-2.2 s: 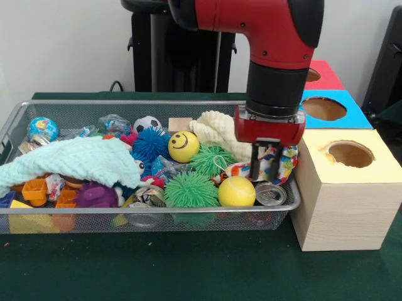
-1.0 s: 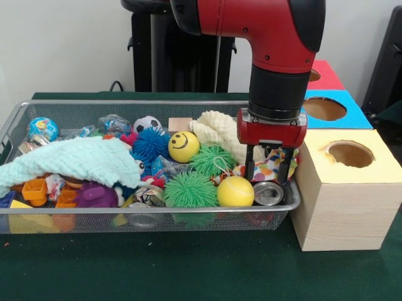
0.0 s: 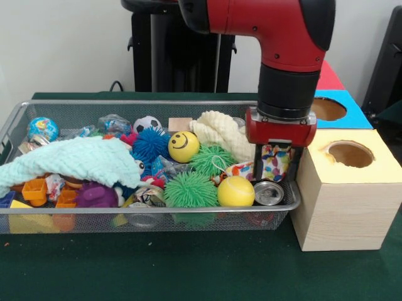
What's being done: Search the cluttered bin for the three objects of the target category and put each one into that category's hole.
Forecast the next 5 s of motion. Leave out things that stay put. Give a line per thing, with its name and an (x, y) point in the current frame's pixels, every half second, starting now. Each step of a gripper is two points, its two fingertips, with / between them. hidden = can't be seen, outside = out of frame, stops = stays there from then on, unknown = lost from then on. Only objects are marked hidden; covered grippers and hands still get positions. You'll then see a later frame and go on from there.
colorful polka-dot cloth: (266, 162) (266, 161) (266, 160) (265, 160) (265, 160) (266, 159) (268, 158) (263, 158) (258, 160) stops
gripper: (283, 181)/(258, 180) (288, 176)/(263, 175) (288, 172)/(263, 170) (283, 169)/(257, 167) (274, 166)/(249, 164) (277, 165)/(252, 164) (283, 165)/(258, 163) (281, 165)/(257, 164) (261, 165)/(260, 165) (262, 163)/(262, 163) (277, 139)/(277, 139)

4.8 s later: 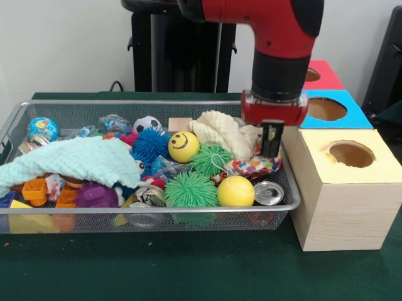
gripper: (265, 158)/(265, 158) (296, 106)/(296, 106) (306, 80)/(306, 80) (291, 91)/(291, 91) (254, 112)/(254, 112) (248, 135)/(230, 135) (257, 143)/(232, 143) (262, 149)/(236, 149) (273, 145)/(247, 145) (279, 138)/(255, 139) (280, 135)/(257, 137)

